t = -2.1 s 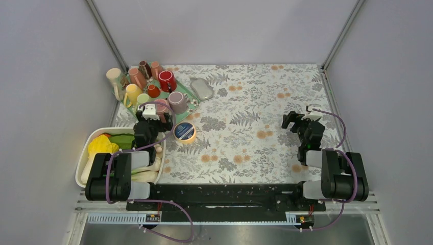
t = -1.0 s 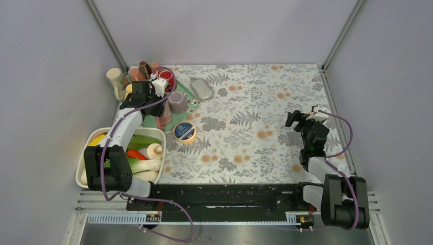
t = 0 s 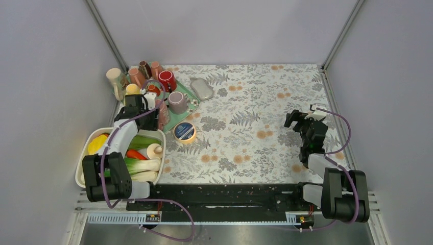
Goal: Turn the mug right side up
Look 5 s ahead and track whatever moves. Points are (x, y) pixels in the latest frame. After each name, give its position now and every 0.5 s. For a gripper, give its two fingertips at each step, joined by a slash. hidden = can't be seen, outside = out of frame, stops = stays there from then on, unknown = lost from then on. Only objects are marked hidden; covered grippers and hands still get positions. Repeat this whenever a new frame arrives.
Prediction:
pink patterned mug: (162, 114) (162, 114) (164, 113) (167, 108) (180, 102) (195, 97) (234, 100) (290, 102) (307, 102) (307, 94) (305, 88)
robot's left gripper: (149, 125)/(158, 126) (152, 121)/(163, 123) (157, 122)/(160, 123) (160, 118)/(163, 119) (171, 107)/(174, 108) (194, 112)/(195, 113) (183, 107)/(196, 116) (157, 106)/(174, 114) (153, 113)/(170, 122) stops
robot's right gripper: (288, 113)/(305, 116) (288, 113)/(305, 116) (288, 113)/(305, 116) (271, 107)/(286, 107) (202, 115)/(209, 109) (195, 107)/(197, 104) (234, 94)/(235, 94) (293, 90)/(295, 90) (301, 102)/(303, 102) (299, 81)/(301, 81) (296, 82)/(302, 82)

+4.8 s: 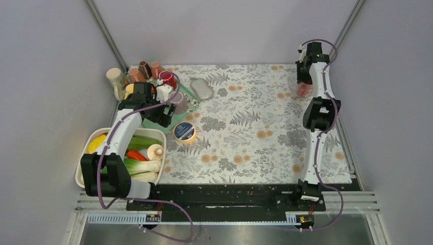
mauve mug: (178, 102) (178, 102) (178, 102) (178, 102) (179, 102) (179, 101) (180, 93) (192, 87) (211, 85) (256, 86) (273, 92)
robot's left gripper: (154, 114)/(170, 123) (156, 110)/(171, 117) (155, 90)/(162, 99) (165, 101)/(168, 107) (168, 106)/(171, 110) (169, 107)/(171, 108) (170, 102)/(172, 103) (187, 97)/(188, 98) (197, 102)/(199, 104) (167, 97)/(182, 106) (146, 102)/(163, 109)
robot's right gripper: (298, 83)/(300, 83) (292, 80)/(306, 80) (295, 65)/(313, 62) (285, 80)/(302, 77) (281, 78)/(299, 74) (275, 80)/(292, 75) (229, 106)/(241, 99) (198, 99)/(205, 97) (199, 91)/(199, 91) (255, 77)/(257, 77) (267, 94)/(268, 94)

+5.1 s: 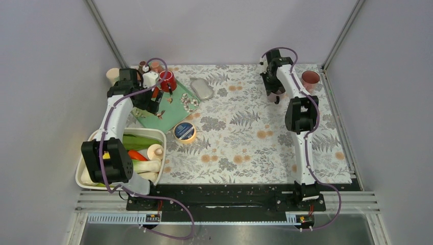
light green mug: hidden (147, 105) (147, 105) (149, 100) (152, 88) (192, 86) (206, 95) (235, 132) (235, 160) stops
robot's left gripper: (141, 103)/(158, 110) (127, 107)/(141, 112) (133, 109)/(141, 113) (142, 111)/(143, 112) (146, 98)/(147, 99) (185, 97)/(186, 98) (189, 101)/(196, 110) (142, 98)/(159, 105) (121, 104)/(140, 110) (116, 102)/(129, 108) (122, 99)/(130, 104)
robot's right gripper: (268, 95)/(270, 94) (264, 91)/(276, 89) (263, 90)/(275, 87) (261, 91)/(273, 88) (225, 105)/(236, 98) (199, 94)/(203, 90) (205, 95)/(205, 94) (230, 145)/(231, 144) (229, 167)/(229, 166) (223, 170)/(230, 157) (223, 165)/(231, 151)

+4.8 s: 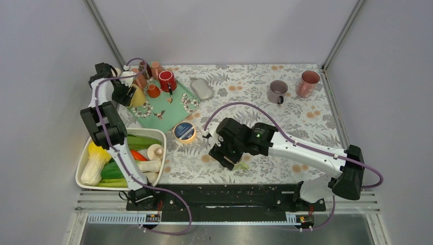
yellow mug: (136, 96) (137, 96) (140, 94) (152, 86) (178, 95) (192, 96) (219, 98) (221, 113) stops
tall cream printed mug: (118, 83) (118, 83) (118, 83) (118, 83) (118, 83) (118, 83) (118, 83) hidden hidden (120, 85) (128, 85)
robot's left gripper: (120, 100)/(129, 105) (126, 102)/(130, 104) (131, 109)/(133, 109) (146, 96)/(148, 97) (177, 106)/(178, 107) (179, 109)/(185, 116) (143, 102)/(158, 109) (125, 103)/(143, 109) (113, 95)/(131, 99) (112, 92)/(126, 95) (119, 96)/(122, 96)
robot's right gripper: (223, 165)/(230, 151) (224, 164)/(231, 150) (218, 161)/(226, 146) (187, 127)/(198, 117) (183, 100)/(190, 96) (195, 100)/(195, 100) (218, 99)/(218, 99) (218, 115)/(218, 115) (213, 119)/(221, 110) (216, 115)/(227, 106) (218, 119)/(228, 110)

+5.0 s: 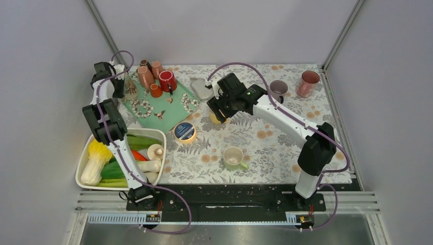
tall cream printed mug: (129, 85) (136, 90) (177, 88) (188, 89) (193, 93) (196, 95) (198, 106) (202, 131) (206, 154) stops
robot's left gripper: (119, 97)/(122, 97) (122, 94)/(125, 94) (168, 92)/(170, 92) (175, 92)/(177, 92) (181, 97)/(183, 97) (187, 102)/(189, 102) (184, 103)/(192, 103) (149, 82)/(167, 86) (138, 94)/(155, 97) (139, 95)/(154, 100) (154, 87)/(169, 91)
robot's right gripper: (218, 119)/(228, 110) (207, 118)/(217, 110) (186, 98)/(193, 95) (196, 107)/(205, 99) (209, 106)/(220, 92) (205, 98)/(213, 87) (214, 98)/(215, 97) (215, 115)/(216, 113) (212, 146)/(212, 144) (209, 148)/(210, 146) (205, 150)/(209, 140)

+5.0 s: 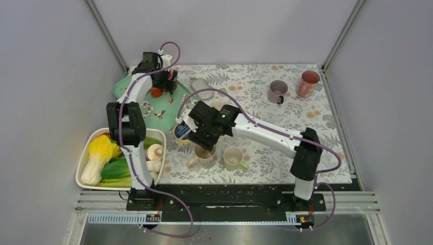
red mug: (168, 82) (168, 83) (168, 86) (173, 70) (191, 76) (195, 81) (201, 84) (207, 84) (218, 86) (237, 90) (242, 95)
robot's left gripper: (158, 85)/(173, 89) (162, 89)/(171, 90) (165, 91)/(167, 92) (169, 82)/(171, 82) (186, 90)/(188, 90) (191, 94)/(192, 94) (196, 96)/(197, 97) (203, 99)/(204, 100) (184, 89)/(199, 98) (143, 85)/(161, 92) (137, 89)/(154, 93)
robot's right gripper: (205, 148)/(210, 138) (209, 143)/(215, 131) (210, 144)/(216, 131) (200, 117)/(210, 108) (196, 86)/(204, 82) (206, 89)/(215, 85) (206, 93)/(214, 92) (205, 87)/(205, 87) (213, 85)/(213, 84) (232, 89)/(233, 88) (235, 98)/(235, 98)

